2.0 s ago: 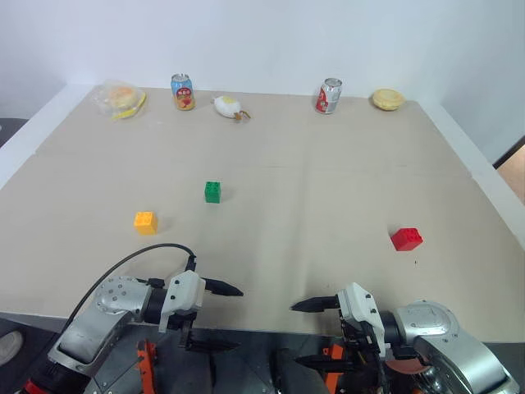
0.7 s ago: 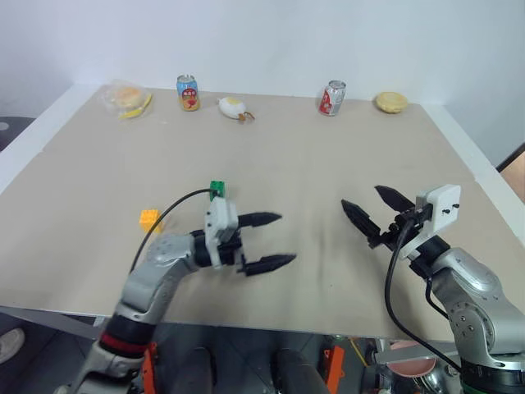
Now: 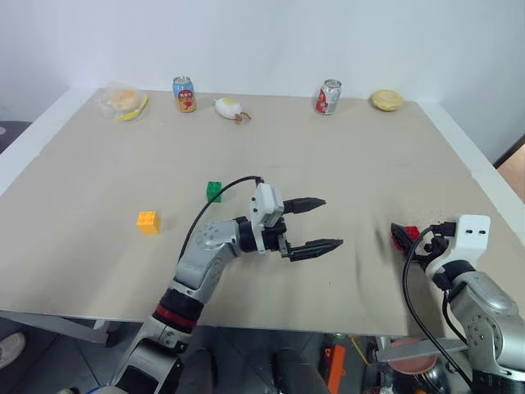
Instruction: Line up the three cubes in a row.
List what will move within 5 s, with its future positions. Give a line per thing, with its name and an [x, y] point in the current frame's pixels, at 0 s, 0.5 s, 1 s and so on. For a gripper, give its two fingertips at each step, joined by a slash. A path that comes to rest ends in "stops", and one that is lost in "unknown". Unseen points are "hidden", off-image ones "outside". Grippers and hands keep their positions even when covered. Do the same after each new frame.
red cube brick: [407, 239] [414, 236] [342, 232] [316, 259] [313, 265] stops
green cube brick: [214, 192] [214, 192] [214, 192] [214, 192] [214, 192] [214, 192] [214, 192] [214, 192] [229, 213] [247, 239] [265, 264]
left gripper: [326, 202]/[344, 241] [329, 199]/[347, 238] [282, 223]/[289, 264] [253, 237]/[256, 279] [245, 222]/[257, 257] [223, 172]/[257, 181] [198, 185]/[226, 185] [202, 190]/[233, 190] [223, 209]/[242, 214] [246, 233]/[258, 246] [269, 258]/[273, 278]
right gripper: [431, 225]/[392, 223] [424, 231]/[398, 231] [332, 224]/[325, 239] [302, 252]/[305, 272] [297, 238]/[301, 267] [298, 178]/[291, 212] [295, 171]/[280, 199] [292, 171]/[276, 198] [295, 187]/[282, 219] [300, 207]/[292, 245] [305, 227]/[301, 271]

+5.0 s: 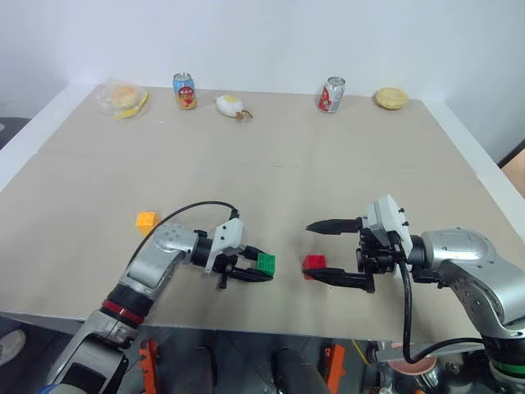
yellow cube brick: [147, 222] [147, 222] [147, 222] [147, 222] [147, 222] [147, 222] [147, 222] [197, 245] [214, 258] [220, 263] [221, 266]
left gripper: [269, 258]/[273, 278] [273, 254]/[276, 281] [275, 250]/[276, 286] [212, 166]/[236, 189] [134, 189]/[173, 189] [127, 210]/[168, 208] [135, 213]/[162, 211] [207, 238]/[216, 250] [231, 253]/[232, 270] [238, 259]/[237, 276] [241, 251]/[239, 285]
right gripper: [305, 227]/[301, 271] [309, 227]/[304, 270] [310, 227]/[304, 270] [298, 187]/[287, 226] [270, 182]/[261, 222] [259, 183]/[253, 224] [260, 185]/[253, 225] [278, 197]/[276, 240] [290, 207]/[287, 252] [294, 212]/[291, 257] [295, 213]/[292, 259]

